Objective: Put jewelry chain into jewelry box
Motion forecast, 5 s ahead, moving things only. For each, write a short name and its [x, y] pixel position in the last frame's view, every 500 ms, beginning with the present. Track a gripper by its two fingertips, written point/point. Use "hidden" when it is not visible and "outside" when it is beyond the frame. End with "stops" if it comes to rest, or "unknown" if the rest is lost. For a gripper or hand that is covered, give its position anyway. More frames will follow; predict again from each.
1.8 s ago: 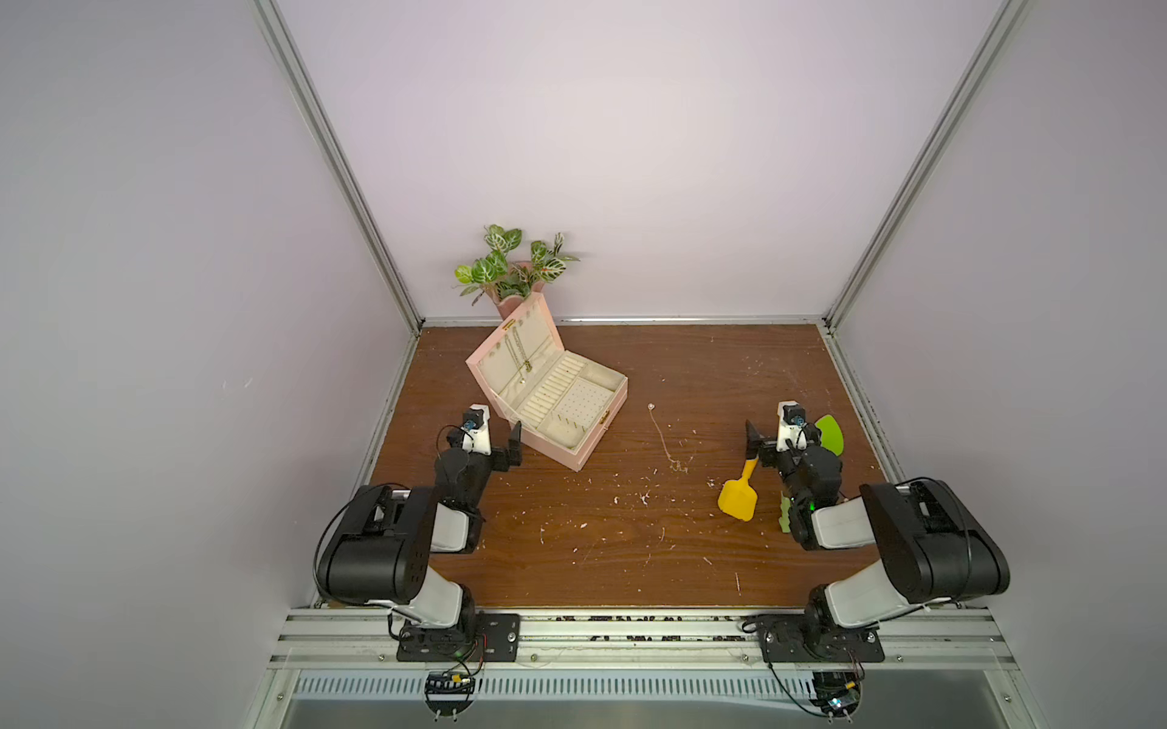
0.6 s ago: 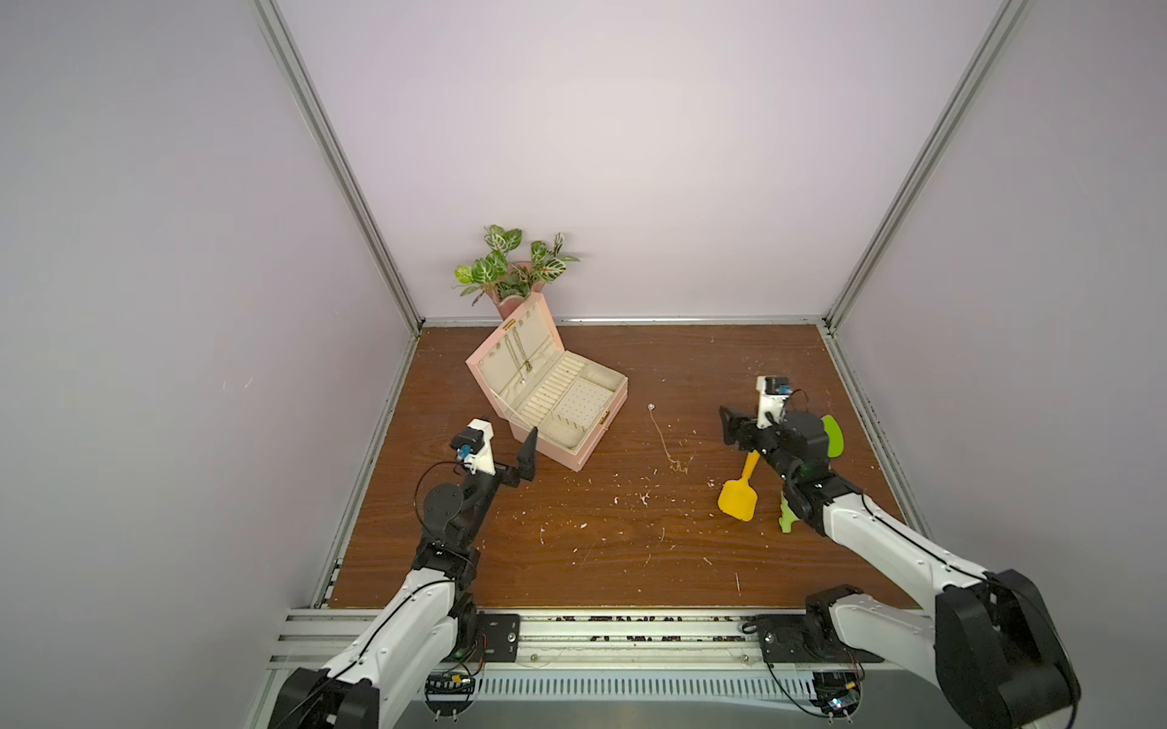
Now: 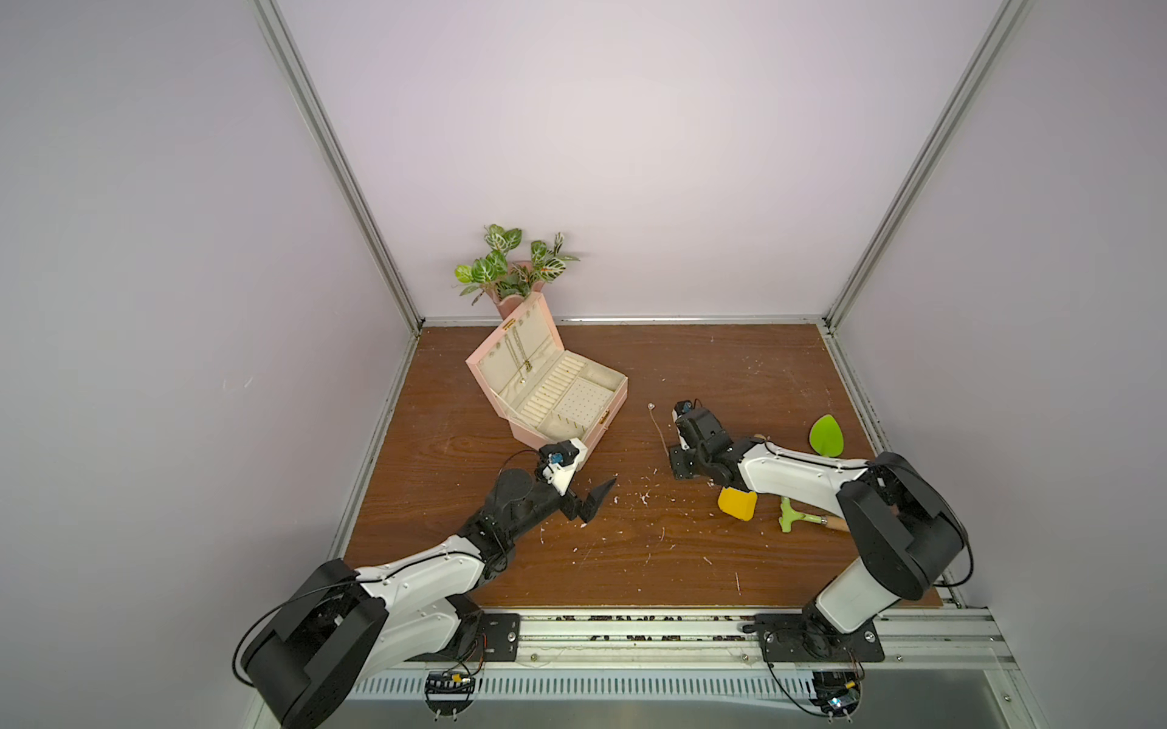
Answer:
thin gold jewelry chain: [664, 441] [664, 441] [664, 441] [665, 442] [666, 444] [668, 446] [669, 448] [670, 448] [671, 448] [668, 466] [655, 477]
robot's left gripper: [581, 446]/[614, 480] [583, 442]/[616, 477] [583, 440]/[616, 475] [587, 443]/[618, 480] [619, 451]/[642, 490] [660, 457]/[675, 491] [668, 465]/[678, 487] [671, 476]/[677, 488] [673, 480]/[675, 484] [658, 484]/[659, 485] [648, 473]/[649, 474]
robot's right gripper: [671, 457]/[689, 453] [670, 460]/[680, 457] [672, 461]/[672, 461] [674, 466]/[674, 466] [679, 443]/[679, 443] [677, 434]/[677, 434] [675, 425]/[675, 425] [675, 422]/[675, 422] [677, 420]/[677, 420] [686, 414]/[686, 414] [680, 465]/[685, 462]

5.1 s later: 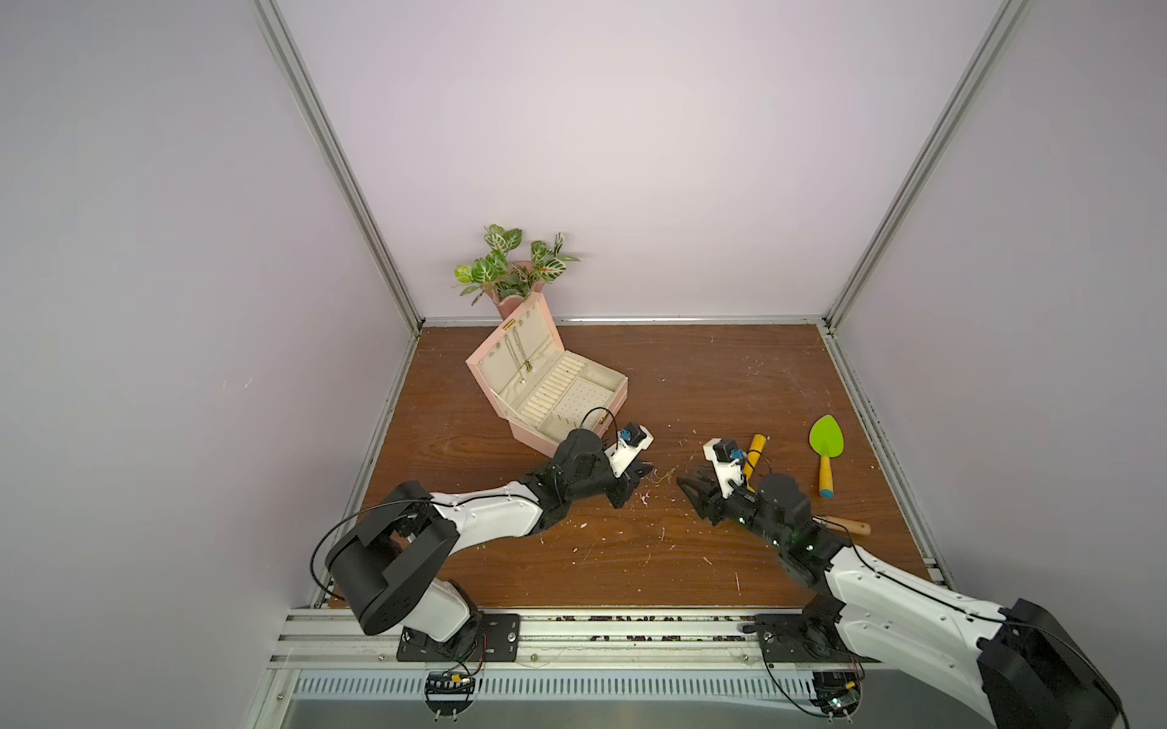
thin gold jewelry chain: [651, 477] [664, 472] [677, 479] [678, 479] [678, 477] [681, 468] [680, 465] [678, 465] [677, 465] hidden hidden
robot's left gripper: [651, 468]/[652, 469] [664, 461]/[664, 462] [677, 468]/[678, 469] [679, 474]/[679, 475] [681, 475]/[681, 476] [678, 483]/[679, 485] [681, 477]/[685, 486] [651, 461]/[675, 495] [570, 432]/[610, 436] [538, 445]/[573, 422] [545, 448]/[570, 427]
robot's right gripper: [676, 479]/[688, 469] [672, 485]/[684, 467] [668, 481]/[678, 466] [667, 474]/[675, 463] [669, 464]/[670, 463] [675, 458]/[675, 458] [674, 448]/[674, 448] [672, 434]/[672, 434] stops

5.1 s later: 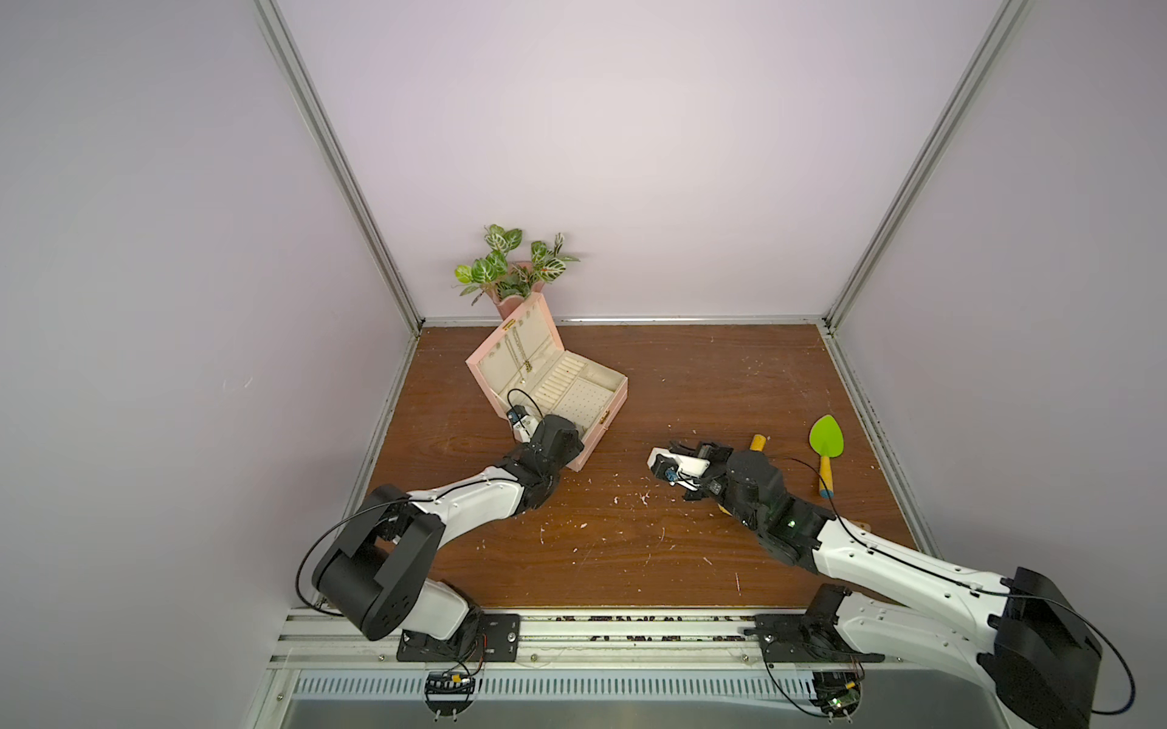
pink jewelry box: [549, 386] [568, 401] [587, 415] [602, 428] stops
robot's left gripper: [546, 449]/[569, 430] [546, 452]/[563, 444] [551, 472]/[567, 470] [556, 485]/[569, 485] [540, 487]/[563, 489] [555, 425]/[580, 438] [606, 397]/[621, 414] [611, 371]/[624, 384] [602, 363]/[616, 375] [604, 357]/[618, 369] [612, 356]/[623, 368]

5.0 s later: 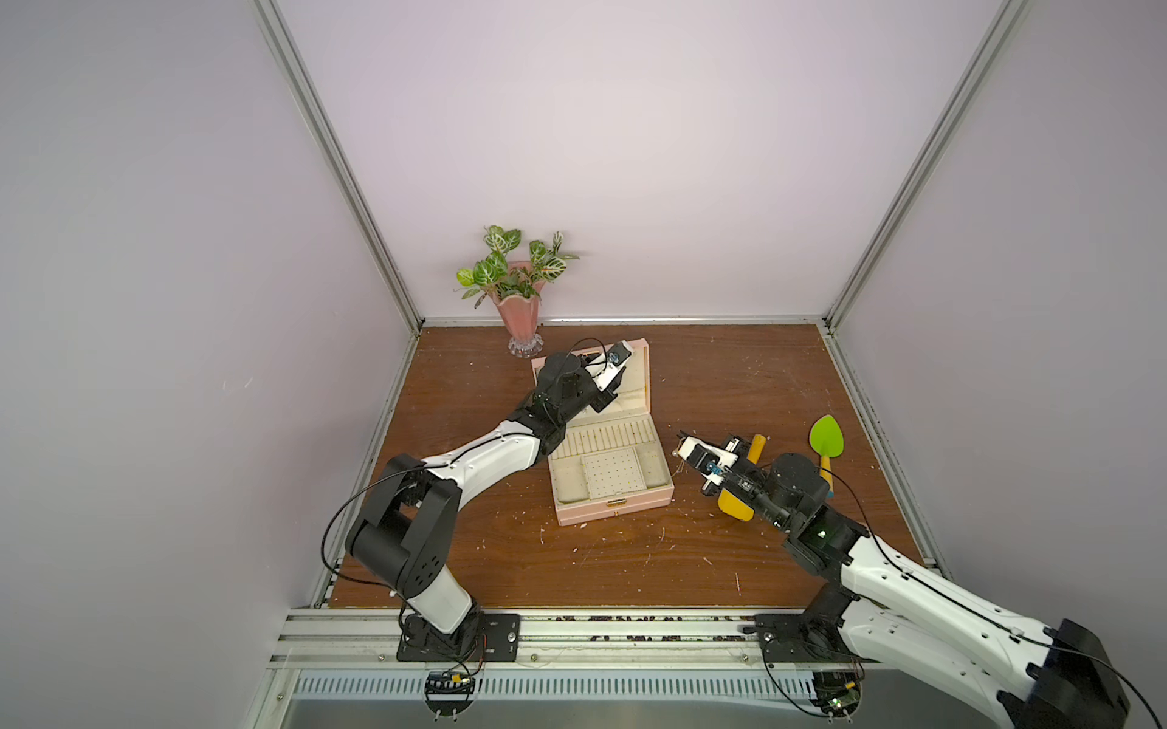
thin gold jewelry chain: [682, 465] [682, 465] [680, 465] [680, 465] [680, 465] [680, 465] [680, 465] [680, 465] [678, 462] [676, 459] [658, 445]
robot's left gripper: [612, 356]/[623, 368] [612, 364]/[615, 369] [611, 379]/[612, 381] [604, 368]/[612, 378] [604, 360]/[613, 371] [609, 355]/[615, 363] [612, 362]/[613, 363] [613, 368]/[614, 369] [613, 370]/[613, 371] [609, 364]/[618, 382] [586, 362]/[609, 383]
robot's right gripper: [677, 432]/[677, 432] [677, 432]/[677, 432] [676, 433]/[676, 433] [676, 435]/[676, 435] [675, 435]/[675, 435] [675, 437]/[675, 437] [675, 437]/[675, 437] [675, 436]/[675, 436] [675, 437]/[675, 437] [673, 438]/[673, 438] [656, 416]/[656, 416]

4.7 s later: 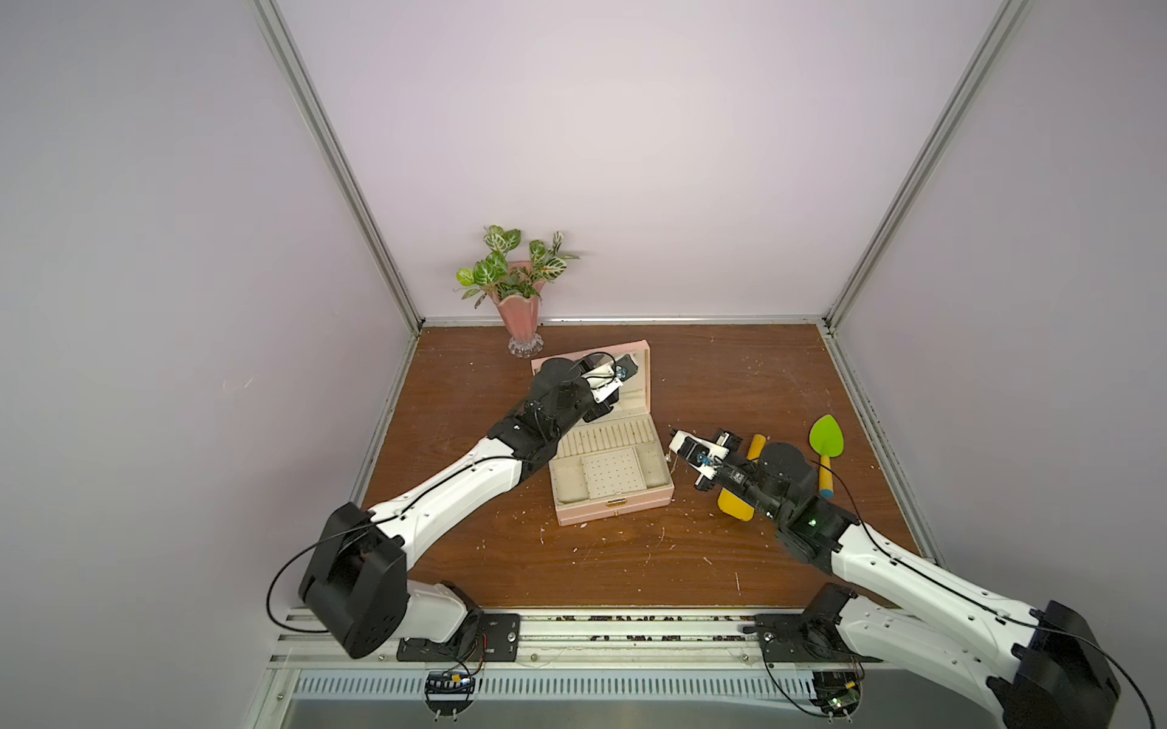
thin gold jewelry chain: [675, 457] [647, 437] [620, 411] [606, 396] [602, 391] [600, 390] [596, 391] [593, 392] [598, 387] [605, 385] [608, 386]
robot's left gripper: [602, 357]/[617, 378] [583, 386]/[607, 405] [585, 399]/[607, 412] [584, 390]/[606, 401] [594, 379]/[608, 386] [594, 378]/[606, 384] [589, 377]/[602, 382] [586, 376]/[599, 381] [586, 375]/[599, 381] [607, 379]/[619, 388] [595, 374]/[607, 381]
robot's right gripper: [670, 431]/[670, 431] [643, 406]/[643, 406] [616, 374]/[616, 374] [606, 364]/[606, 364] [605, 358]/[605, 358] [607, 354]/[607, 354] [607, 355]/[607, 352] [607, 358]/[607, 352] [608, 353]/[609, 352] [607, 331]/[607, 331] [609, 339]/[609, 339]

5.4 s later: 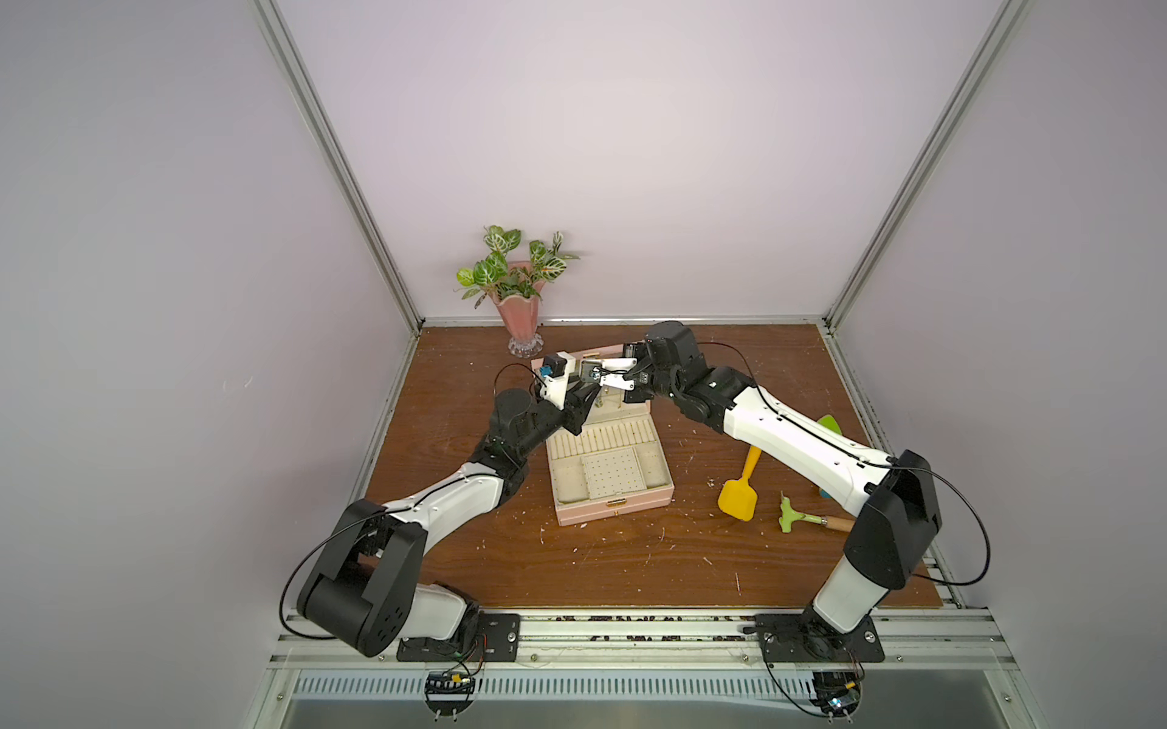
robot's left gripper: [587, 377]/[600, 384] [585, 378]/[597, 385] [573, 381]/[585, 387] [573, 381]/[585, 387] [573, 381]/[585, 387] [573, 382]/[588, 392] [571, 390]/[587, 402] stops
robot's right gripper: [610, 360]/[610, 360] [605, 358]/[605, 358] [606, 358]/[606, 358] [608, 357]/[608, 353] [609, 356]/[609, 353] [609, 367]/[612, 348] [608, 362]/[611, 329] [608, 365]/[607, 342] stops

